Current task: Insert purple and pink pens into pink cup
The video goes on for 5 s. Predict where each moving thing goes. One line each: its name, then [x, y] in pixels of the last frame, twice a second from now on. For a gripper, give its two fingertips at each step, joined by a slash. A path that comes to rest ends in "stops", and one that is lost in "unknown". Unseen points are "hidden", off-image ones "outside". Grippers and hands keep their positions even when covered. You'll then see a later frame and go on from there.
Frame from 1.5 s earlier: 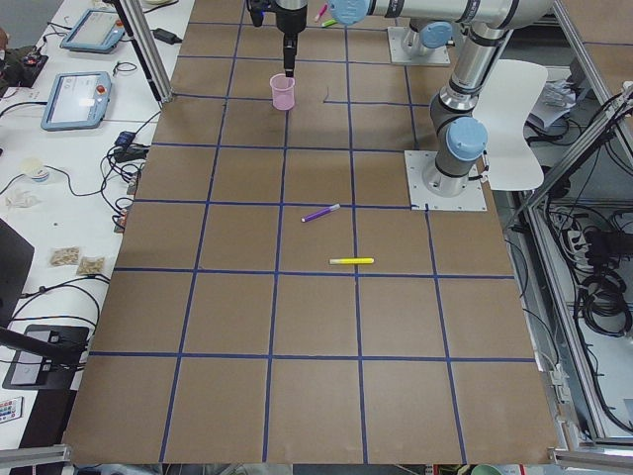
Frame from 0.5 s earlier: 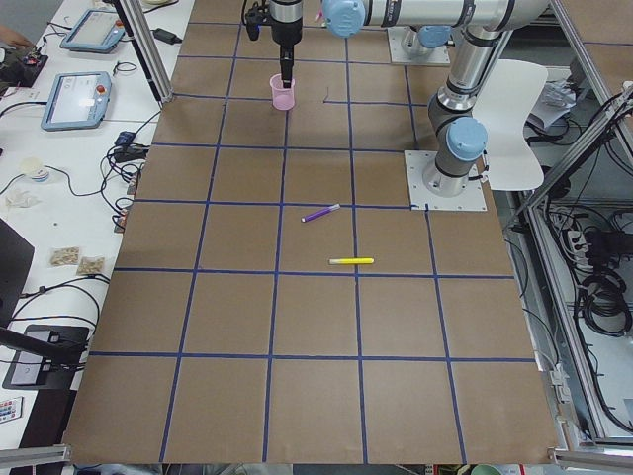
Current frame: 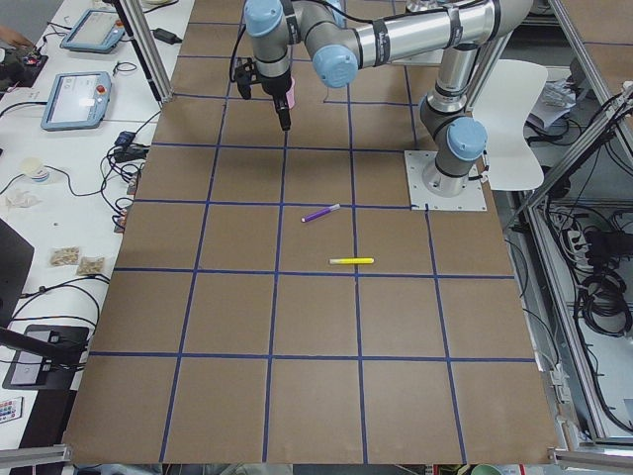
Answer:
purple pen: [320, 213] [320, 213] [320, 213] [320, 213] [320, 213] [320, 213] [320, 213] [320, 212] [318, 208] [316, 204] [313, 199]
robot's left gripper: [287, 128]/[281, 105] [291, 180]/[281, 157] [305, 205]/[292, 184] [313, 216]/[299, 196] [313, 221]/[300, 204] [314, 221]/[304, 208] [313, 224]/[304, 211] [312, 223]/[304, 213] [310, 220]/[307, 216] [305, 216]/[303, 212] [300, 209]/[298, 205]
robot's right gripper: outside outside outside outside [331, 3]/outside [334, 7]/[319, 3] [334, 7]/[319, 4] [332, 8]/[320, 5] [332, 10]/[320, 7] [328, 10]/[325, 9] [328, 5]/[325, 4]

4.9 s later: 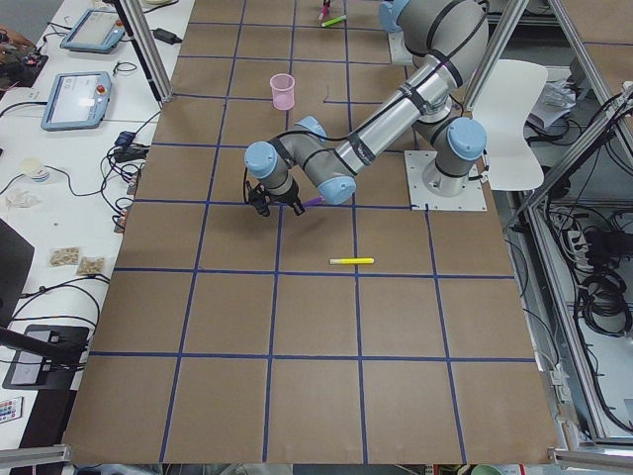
purple pen: [314, 201] [308, 188] [302, 174] [297, 162] [294, 157] [292, 155] [291, 152] [290, 147] [287, 142] [268, 116] [269, 84]
pink pen: [323, 11] hidden hidden hidden [292, 21] [288, 44] [287, 66] [286, 80] [284, 85] stops
robot's left gripper: [301, 210]/[299, 207] [296, 194]/[293, 190] [289, 176]/[286, 172] [284, 167]/[282, 163] [281, 161]/[279, 157] [279, 161]/[278, 156] [279, 152]/[277, 148] [276, 152]/[275, 148] [274, 147]/[272, 143] [255, 115]/[253, 111] [254, 74]/[252, 70]
robot's right gripper: [329, 7]/[326, 6] outside outside outside [301, 11]/[298, 10] [291, 37]/[287, 35] [294, 57]/[290, 55] [294, 61]/[286, 58] [283, 40]/[263, 26] outside outside

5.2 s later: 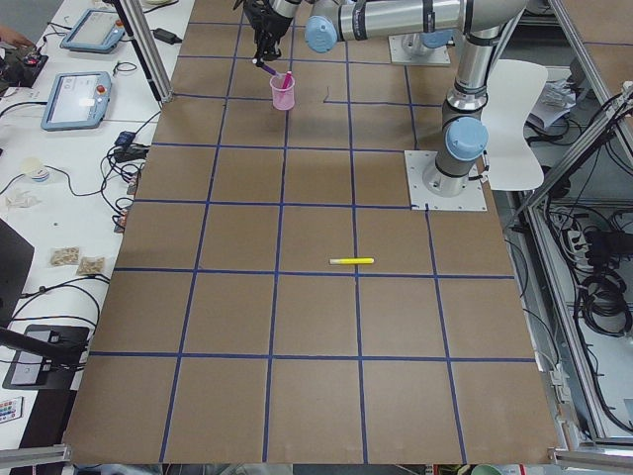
purple pen: [270, 70] [273, 71] [276, 73] [277, 76] [279, 79] [280, 83] [281, 89] stops
robot's left gripper: [258, 68]/[256, 64] [262, 66]/[260, 62] [265, 70]/[262, 66] [267, 72]/[264, 69] [269, 75]/[267, 72] [271, 77]/[269, 74] [273, 78]/[271, 75] [277, 80]/[270, 69] [272, 73]/[264, 55] [272, 72]/[267, 53] [295, 73]/[296, 52]

